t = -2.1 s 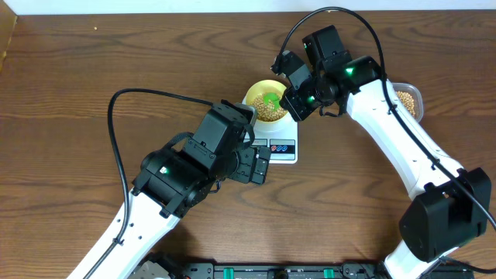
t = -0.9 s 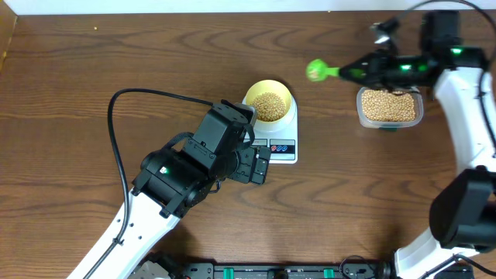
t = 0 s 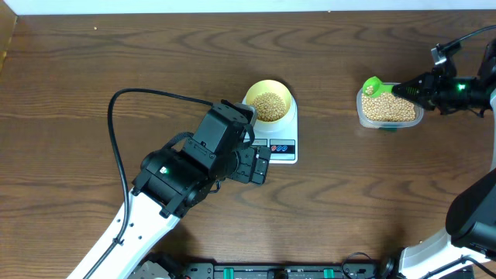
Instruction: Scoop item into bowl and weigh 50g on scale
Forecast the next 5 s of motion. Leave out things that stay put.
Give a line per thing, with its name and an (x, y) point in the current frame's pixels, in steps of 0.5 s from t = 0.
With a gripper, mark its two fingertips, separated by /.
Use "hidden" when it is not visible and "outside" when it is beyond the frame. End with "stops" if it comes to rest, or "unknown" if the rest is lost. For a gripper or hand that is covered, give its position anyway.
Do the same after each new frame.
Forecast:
green plastic scoop: (379, 88) (384, 98) (377, 102) (393, 100) hidden hidden (351, 95) (297, 102) (281, 98) (280, 95) (276, 99)
robot's right gripper: (394, 91)/(394, 91) (394, 99)/(394, 99) (381, 103)/(381, 103) (400, 92)/(400, 92) (400, 94)/(400, 94) (403, 95)/(403, 95) (355, 94)/(355, 94) (307, 102)/(307, 102) (289, 99)/(289, 99) (286, 97)/(286, 97) (279, 104)/(279, 104)

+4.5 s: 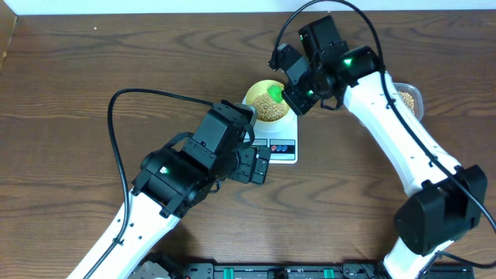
green plastic scoop: (280, 95) (276, 99) (272, 103) (273, 101) (273, 98) (272, 99) (271, 101) (275, 100) (272, 102) (277, 98) (271, 102)
robot's right gripper: (286, 97)/(286, 97) (279, 104)/(279, 104) (277, 104)/(277, 104) (277, 97)/(277, 97) (279, 99)/(279, 99) (276, 104)/(276, 104) (276, 104)/(276, 104) (280, 101)/(280, 101) (277, 102)/(277, 102) (281, 101)/(281, 101) (275, 104)/(275, 104)

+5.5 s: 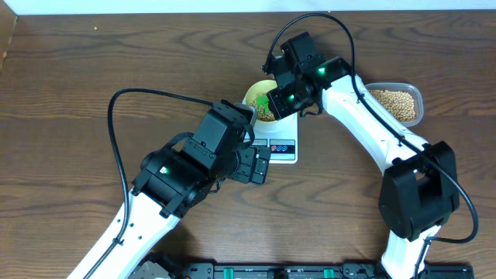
green plastic scoop: (268, 102) (270, 102) (278, 99) (278, 98) (279, 96) (278, 93) (291, 85) (334, 72) (375, 84) (397, 98) (403, 107)
robot's right gripper: (272, 107)/(272, 107) (275, 105)/(275, 105) (283, 102)/(283, 102) (284, 100)/(284, 100) (287, 95)/(287, 95) (287, 92)/(287, 92) (301, 85)/(301, 85) (368, 73)/(368, 73) (399, 90)/(399, 90) (400, 108)/(400, 108) (415, 109)/(415, 109)

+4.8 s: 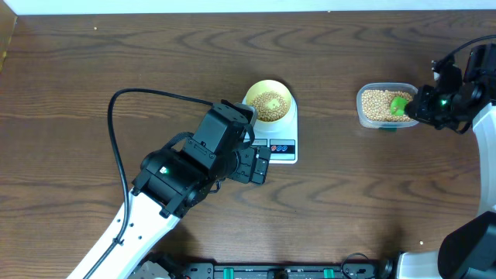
green plastic scoop: (403, 107) hidden hidden hidden hidden (391, 117) stops
robot's right gripper: (409, 109)/(409, 109) (407, 101)/(407, 101) (398, 110)/(398, 110) (390, 119)/(390, 119) (373, 121)/(406, 122) (378, 121)/(424, 124) (404, 171)/(460, 174) (403, 168)/(456, 171) (380, 160)/(424, 164) (375, 164)/(418, 167) (375, 164)/(418, 167)

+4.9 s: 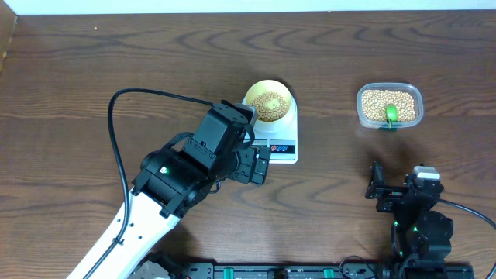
robot's left gripper: (229, 142)/(269, 156) (231, 144)/(266, 156) (219, 130)/(261, 142) (127, 139)/(177, 138) (128, 167)/(174, 166) (139, 162)/(181, 161) (146, 166)/(185, 165) stops

